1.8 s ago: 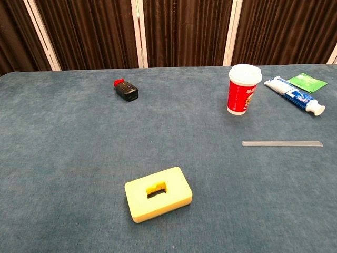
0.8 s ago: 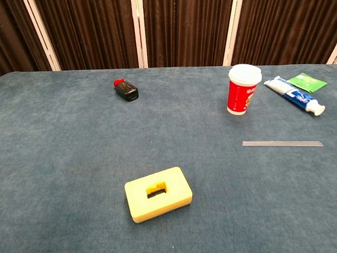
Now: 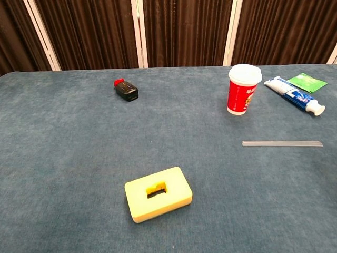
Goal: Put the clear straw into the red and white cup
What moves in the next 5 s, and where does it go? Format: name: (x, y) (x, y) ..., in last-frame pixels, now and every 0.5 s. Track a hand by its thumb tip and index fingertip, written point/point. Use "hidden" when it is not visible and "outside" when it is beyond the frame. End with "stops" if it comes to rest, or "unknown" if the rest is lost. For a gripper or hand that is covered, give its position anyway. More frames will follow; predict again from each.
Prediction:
clear straw: (282, 143) (282, 143) (282, 143) (282, 143) (282, 143) (282, 143) (281, 144) (280, 133) (286, 67) (288, 10) (270, 3)
five-fingered robot hand: outside (289, 129)/(285, 114) (285, 134)/(283, 121) (276, 142)/(277, 132) (275, 141)/(277, 134) (275, 145)/(276, 138) (273, 147)/(276, 141) (272, 135)/(275, 128) (278, 69)/(285, 61) outside outside

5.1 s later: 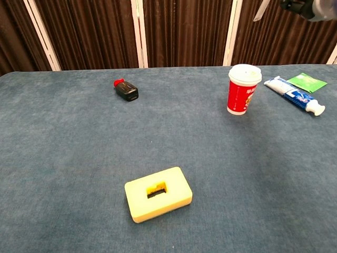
clear straw: (265, 2) (277, 6) (273, 19) (269, 30) (263, 30) (260, 33) (256, 34) (251, 64) (251, 77) stops
five-fingered robot hand: outside (276, 1)/(282, 1) (269, 14)/(274, 17) (265, 25)/(271, 28) (260, 23)/(265, 27) (255, 27)/(261, 32) (252, 28)/(258, 33) (250, 30)/(258, 33) (254, 25)/(262, 30) outside outside

